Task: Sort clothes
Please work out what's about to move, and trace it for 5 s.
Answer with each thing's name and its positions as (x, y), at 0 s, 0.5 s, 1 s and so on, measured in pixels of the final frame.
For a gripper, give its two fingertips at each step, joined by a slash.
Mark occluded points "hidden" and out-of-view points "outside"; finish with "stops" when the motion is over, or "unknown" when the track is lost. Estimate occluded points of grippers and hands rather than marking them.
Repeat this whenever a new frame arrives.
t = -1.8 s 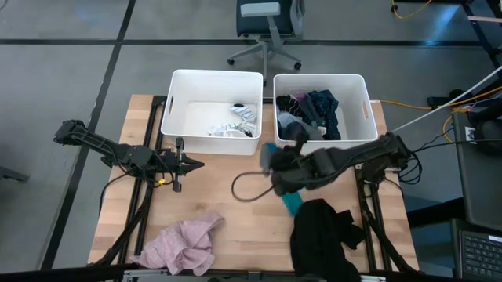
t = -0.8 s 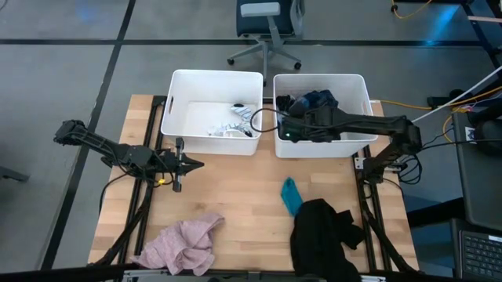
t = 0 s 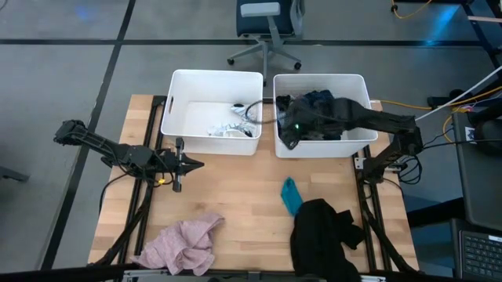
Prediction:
teal sock: (292, 197) hidden hidden (292, 197) (291, 197) (290, 197) (276, 181) (290, 144) (308, 104) (307, 118) (307, 117)
robot's right gripper: (288, 129)/(298, 119) (281, 179)/(288, 167) (279, 202)/(284, 191) (282, 195)/(289, 185) (286, 192)/(290, 186) (286, 187)/(287, 186) (274, 178)/(274, 178) (287, 141)/(287, 140) (304, 104)/(304, 103) (303, 108)/(308, 105) (297, 120)/(309, 110)

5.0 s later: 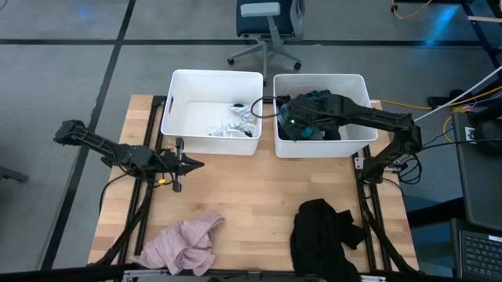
black garment: (324, 240) (324, 240) (324, 240) (324, 240) (324, 242) (324, 242) (312, 229) (296, 212) (285, 157) (307, 122) (318, 95)
robot's right gripper: (297, 120)/(309, 110) (291, 164)/(299, 151) (303, 216)/(311, 202) (308, 227)/(318, 215) (309, 225)/(317, 214) (307, 218)/(309, 215) (289, 209)/(291, 207) (287, 185)/(288, 183) (294, 141)/(296, 138) (329, 76)/(332, 74) (350, 32)/(354, 30)

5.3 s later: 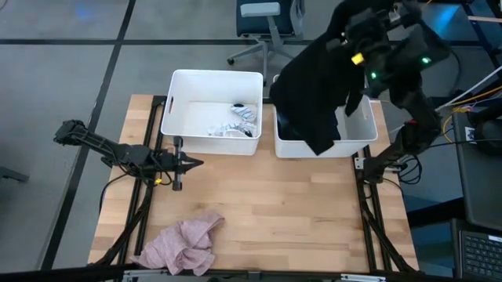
black garment: (320, 78) (313, 96) (311, 116) stops
pink garment: (183, 245) (183, 245) (183, 245) (183, 245) (183, 245) (183, 245) (183, 245) (183, 245) (183, 245) (195, 246) (221, 232)
robot's left gripper: (204, 162)/(204, 162) (203, 161)/(203, 161) (203, 162)/(203, 162) (204, 163)/(204, 163) (204, 163)/(204, 163) (204, 157)/(204, 164) (215, 162)/(215, 176) (208, 203)/(205, 216) (168, 236)/(169, 249) (176, 234)/(176, 246) (206, 214)/(205, 226)
robot's right gripper: (360, 3)/(365, 1) (328, 38)/(331, 36) (298, 92)/(299, 91) (295, 108)/(297, 105) (295, 102)/(304, 91) (281, 136)/(285, 121) (273, 197)/(272, 179) (275, 227)/(273, 208) (265, 226)/(265, 208) stops

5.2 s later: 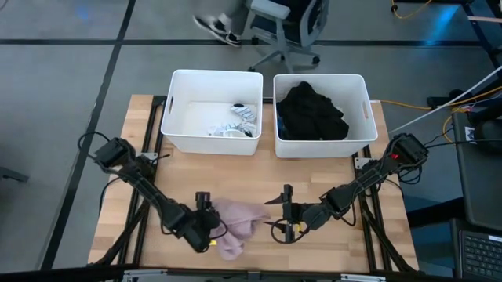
pink garment: (231, 226) (233, 226) (231, 226) (226, 225) (225, 224) (226, 224) (227, 224) (229, 224) (230, 225) (231, 223) (238, 211)
robot's left gripper: (214, 210)/(214, 222) (216, 212)/(215, 225) (205, 212)/(204, 225) (207, 216)/(206, 228) (209, 213)/(209, 225) (209, 213)/(209, 225) (209, 213)/(209, 225) (210, 212)/(210, 224) (212, 213)/(212, 225) (208, 213)/(207, 226) (200, 199)/(200, 212)
robot's right gripper: (265, 223)/(265, 205) (264, 223)/(264, 206) (252, 223)/(251, 205) (237, 225)/(235, 208) (238, 226)/(236, 209) (238, 227)/(236, 211) (240, 227)/(239, 206) (243, 227)/(242, 208) (245, 224)/(244, 214) (245, 221)/(244, 217) (256, 213)/(256, 209)

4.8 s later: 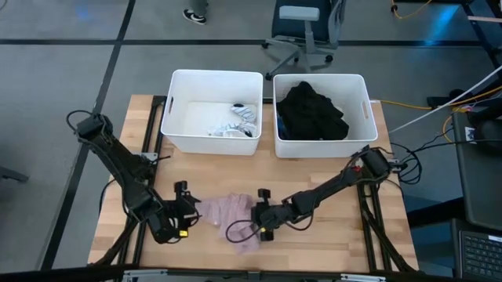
pink garment: (232, 219) (247, 199) (277, 151) (309, 107) (315, 102) (310, 107) (312, 108) (320, 110) (331, 110) (336, 110) (336, 109)
robot's right gripper: (249, 218)/(249, 214) (263, 202)/(263, 197) (289, 164)/(291, 159) (325, 118)/(328, 114) (328, 117)/(331, 113) (320, 125)/(323, 121) (318, 126)/(326, 117) (318, 112)/(329, 104) (316, 119)/(325, 113) (315, 124)/(323, 118) (315, 113)/(324, 108)

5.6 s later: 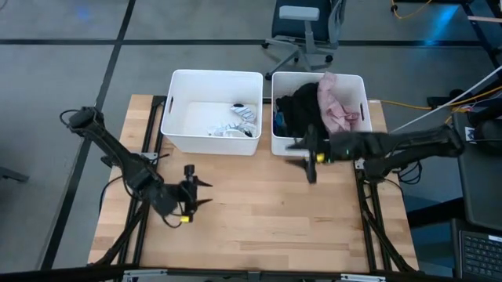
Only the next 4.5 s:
robot's left gripper: (212, 187)/(212, 200) (204, 179)/(204, 182) (206, 167)/(206, 167) (201, 167)/(201, 167) (198, 163)/(198, 163) (196, 168)/(196, 168) (198, 162)/(198, 162) stops
robot's right gripper: (285, 156)/(287, 144) (290, 193)/(289, 187) (289, 192)/(289, 191) (296, 187)/(296, 187) (312, 178)/(312, 177) (320, 182)/(320, 181) stops

